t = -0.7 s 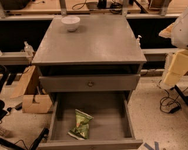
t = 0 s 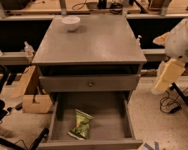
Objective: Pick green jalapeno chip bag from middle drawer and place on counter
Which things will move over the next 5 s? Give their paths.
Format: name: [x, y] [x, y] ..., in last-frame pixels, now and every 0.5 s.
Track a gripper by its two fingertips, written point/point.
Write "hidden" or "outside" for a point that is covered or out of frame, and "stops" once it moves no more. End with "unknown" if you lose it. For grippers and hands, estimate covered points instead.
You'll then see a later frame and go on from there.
green jalapeno chip bag: [81, 125] [81, 125] [81, 125] [81, 125] [81, 125] [81, 125] [81, 125] [81, 125] [80, 125] [79, 125] [76, 125]
robot gripper with yellow fingers: [153, 41]/[154, 92] [141, 63]/[140, 110] [127, 76]/[120, 119] [125, 75]/[114, 113] [118, 80]/[107, 115] [109, 88]/[99, 121] [101, 97]/[90, 127] [94, 103]/[85, 127] [87, 110]/[80, 127] [82, 114]/[76, 126] [81, 116]/[77, 122]

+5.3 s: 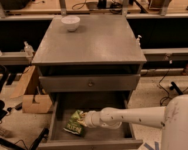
green jalapeno chip bag: [76, 124] [84, 104] [95, 88] [107, 73] [111, 68] [110, 66] [110, 54] [110, 40] [106, 33] [103, 35] [102, 37]
robot gripper with yellow fingers: [81, 115]/[77, 121] [90, 96]/[87, 102] [102, 78]/[98, 84] [115, 61]/[111, 67] [119, 54]/[115, 60] [119, 52]/[114, 59] [119, 39]/[114, 47] [121, 25]/[114, 32] [117, 21]/[111, 27] [113, 23]/[108, 29] [111, 24]/[105, 32]

